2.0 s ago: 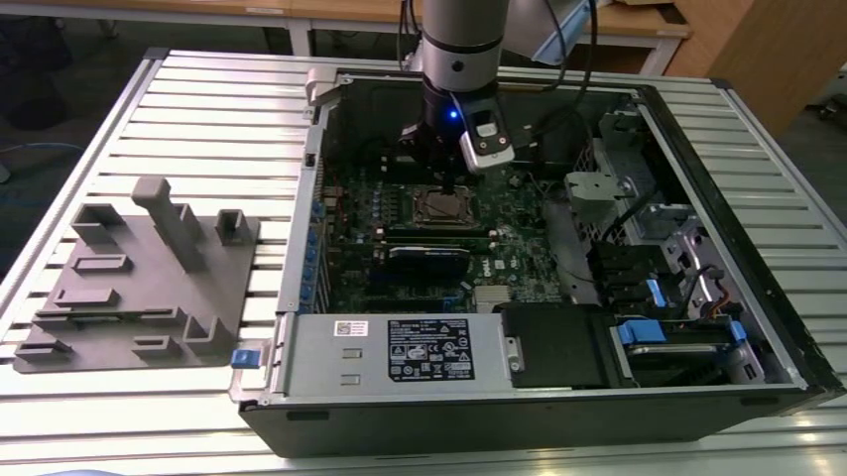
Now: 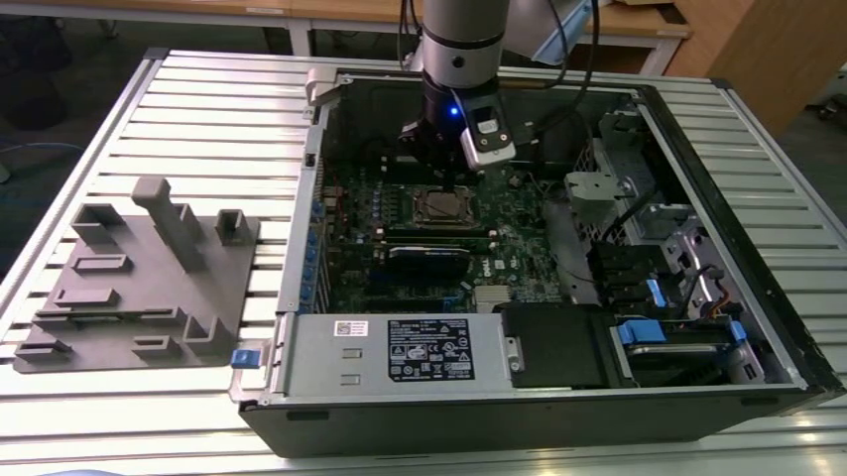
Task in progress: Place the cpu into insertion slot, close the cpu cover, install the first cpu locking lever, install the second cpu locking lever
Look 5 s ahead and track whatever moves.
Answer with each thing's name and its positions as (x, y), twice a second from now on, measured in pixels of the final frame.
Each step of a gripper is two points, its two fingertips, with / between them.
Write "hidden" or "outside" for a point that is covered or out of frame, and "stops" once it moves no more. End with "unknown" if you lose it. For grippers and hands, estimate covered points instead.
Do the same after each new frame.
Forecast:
gripper: (450, 196)/(449, 196) (450, 199)/(450, 199) (450, 203)/(450, 203) (451, 206)/(450, 206) (451, 207)/(450, 207) (451, 207)/(450, 207) (451, 206)/(450, 206) (450, 207)/(450, 207) (451, 211)/(450, 211) stops

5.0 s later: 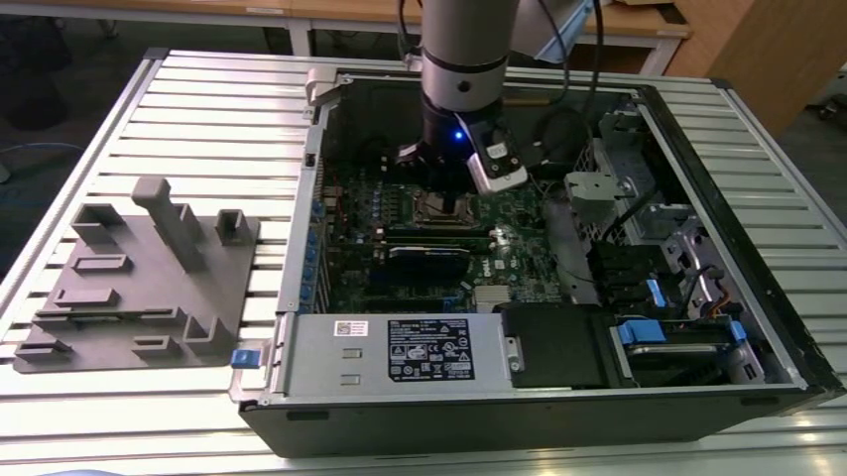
gripper: (449, 216)/(449, 216) (443, 217)/(443, 217) (436, 217)/(436, 217) (431, 217)/(431, 217) (428, 217)/(428, 217) stops

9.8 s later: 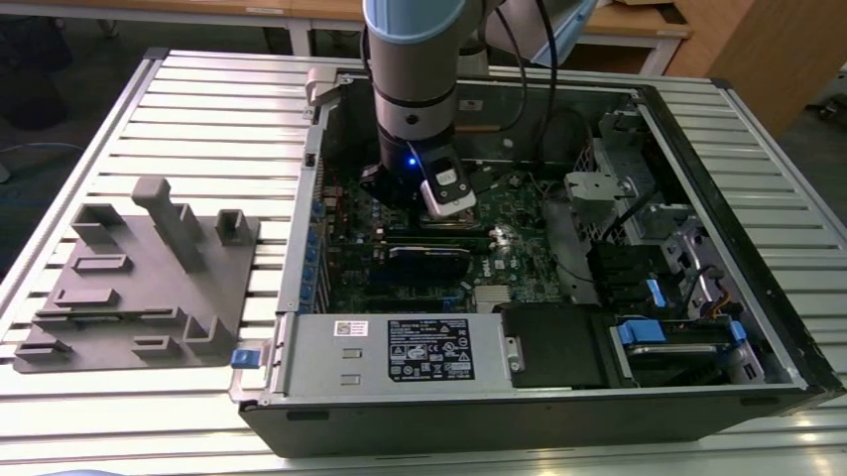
gripper: (417, 230)/(416, 230) (417, 229)/(416, 228) (416, 230)/(416, 230) (416, 228)/(416, 228) (416, 228)/(416, 228) (417, 223)/(416, 223) (417, 217)/(417, 217) (418, 211)/(418, 211) (419, 206)/(418, 206) stops

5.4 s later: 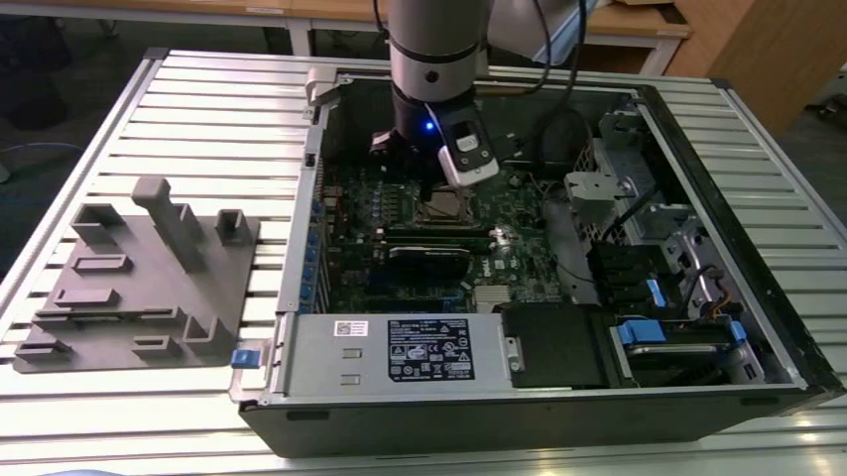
gripper: (429, 205)/(428, 205) (431, 205)/(431, 205) (433, 205)/(433, 205) (433, 207)/(433, 207) (433, 209)/(433, 209) (433, 214)/(432, 214) (431, 220)/(431, 220) (428, 225)/(428, 225) (427, 229)/(426, 229) stops

